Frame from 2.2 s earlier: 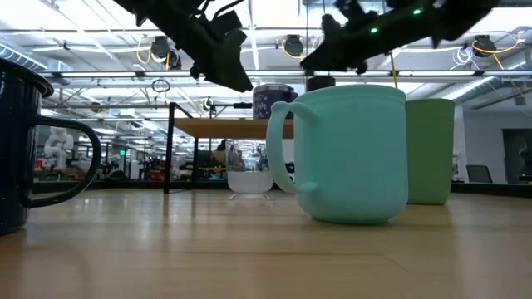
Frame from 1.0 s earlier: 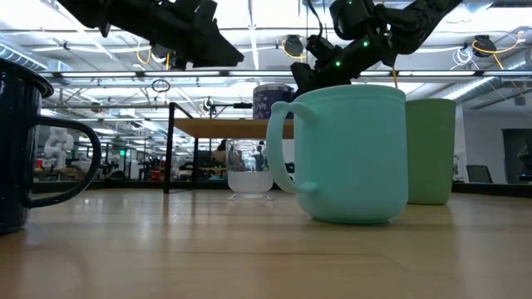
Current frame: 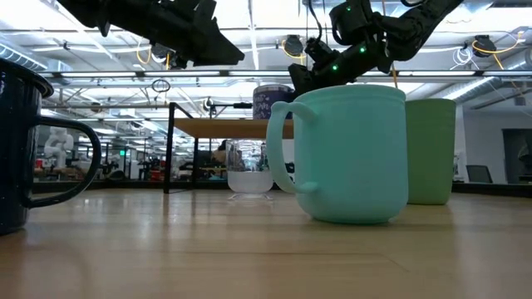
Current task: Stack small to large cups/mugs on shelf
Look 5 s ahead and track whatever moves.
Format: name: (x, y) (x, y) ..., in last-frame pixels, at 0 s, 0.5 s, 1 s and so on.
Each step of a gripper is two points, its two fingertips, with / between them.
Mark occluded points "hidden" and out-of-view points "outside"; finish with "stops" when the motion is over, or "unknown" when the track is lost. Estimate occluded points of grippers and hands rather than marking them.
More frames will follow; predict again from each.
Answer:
robot's left gripper: (240, 61)/(245, 57) (240, 61)/(245, 57) (240, 61)/(245, 57) (239, 65)/(244, 61) (239, 60)/(244, 55) (234, 58)/(238, 52) (229, 36)/(231, 30) (217, 5)/outside (210, 1)/outside outside outside
robot's right gripper: (291, 103)/(293, 103) (294, 104)/(296, 104) (295, 103)/(297, 103) (304, 72)/(306, 72) (351, 55)/(351, 56) (370, 57)/(370, 58) (379, 36)/(378, 39) (390, 33)/(388, 36) (408, 27)/(405, 30) (429, 21)/(425, 25) (440, 25)/(435, 29)

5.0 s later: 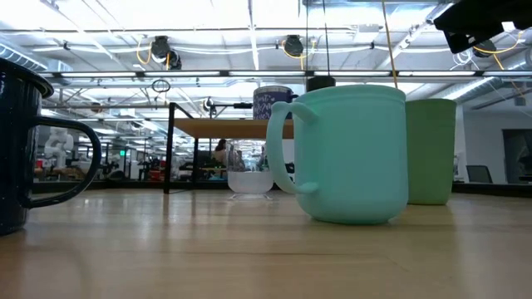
mint green mug: (343, 154) (343, 154) (343, 154) (343, 154) (343, 154) (343, 154) (346, 154) (362, 153) (379, 152) (384, 152) (385, 152)
robot's left gripper: outside outside (194, 36)/(188, 13) (177, 37)/(163, 9) (236, 52)/(251, 8) (276, 113)/(310, 93) (277, 129)/(305, 123) (270, 137)/(278, 137) (282, 148)/(289, 148) (314, 135)/(323, 134) (316, 137)/(324, 135)
robot's right gripper: (440, 25)/(435, 29) (443, 25)/(438, 29) (443, 27)/(438, 31) (443, 27)/(438, 31) (441, 14)/(435, 18) stops

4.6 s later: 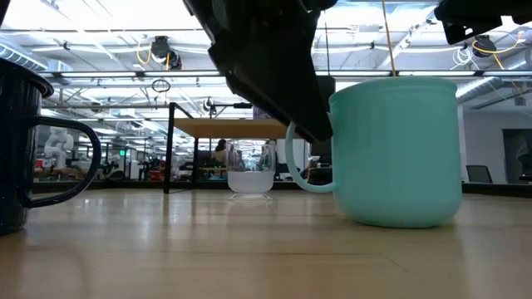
mint green mug: (385, 152) (385, 152) (387, 152) (393, 151) (398, 148) (394, 142) (391, 137) (346, 90) (289, 33) (245, 33) (225, 62)
robot's left gripper: (316, 136)/(324, 135) (317, 135)/(326, 134) (322, 134)/(327, 133) (331, 131)/(338, 126) (332, 130)/(339, 126) (332, 129)/(339, 126) (334, 127)/(337, 126) (309, 32)/(311, 27) outside (226, 29)/(228, 28) (208, 57)/(210, 56)
robot's right gripper: (441, 15)/(435, 19) (441, 15)/(435, 19) (441, 15)/(435, 19) (441, 15)/(435, 19) (441, 15)/(435, 19) (441, 15)/(435, 19) (441, 15)/(435, 19) (441, 17)/(436, 20) (440, 11)/(435, 14) (432, 14)/(426, 17) (418, 23)/(414, 25)

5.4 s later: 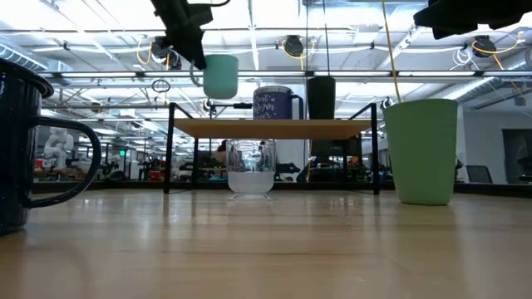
mint green mug: (217, 76) (219, 88) (222, 99) (223, 105) stops
robot's left gripper: (202, 69)/(204, 68) (205, 85)/(206, 85) (210, 98)/(212, 98) (210, 98)/(212, 97) (210, 101)/(212, 100) (210, 105)/(212, 105) (209, 99)/(212, 99) (209, 100)/(211, 99) (209, 100)/(213, 99) (206, 90)/(210, 89) (201, 50)/(206, 47)

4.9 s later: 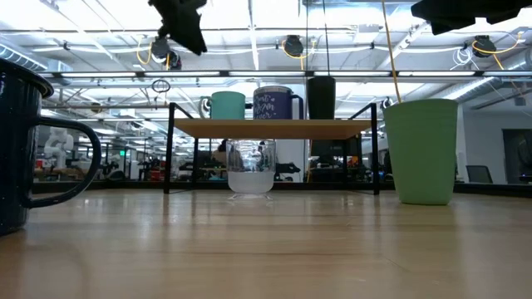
robot's left gripper: (201, 56)/(206, 54) (206, 36)/(210, 33) (206, 32)/(210, 28) (203, 50)/(206, 47) (207, 57)/(209, 54) (211, 38)/(213, 35) (226, 28)/(229, 23) (235, 50)/(237, 44) (242, 40)/(242, 32) (236, 34)/(235, 25) (235, 32)/(234, 23)
robot's right gripper: (415, 14)/(411, 17) (415, 14)/(411, 17) (415, 14)/(411, 17) (415, 14)/(411, 17) (407, 16)/(404, 19) (403, 6)/(400, 11) outside/(416, 2) (444, 19)/(436, 28) (438, 70)/(421, 80) (446, 92)/(427, 101) (441, 111)/(429, 116)

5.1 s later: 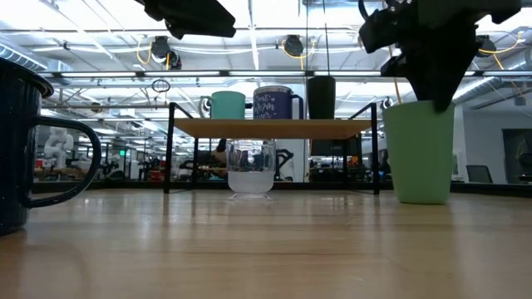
tall green cup: (420, 150) (405, 121) (389, 92) (374, 63) (334, 65) (326, 77) (329, 84) stops
robot's left gripper: (235, 32)/(234, 23) (235, 32)/(234, 23) (236, 32)/(234, 23) (239, 41)/(240, 33) stops
robot's right gripper: (440, 116)/(431, 119) (432, 119)/(432, 120) (416, 87)/(416, 87) (383, 33)/(383, 33) (338, 37)/(338, 37) (333, 56)/(333, 56) (336, 64)/(336, 64) stops

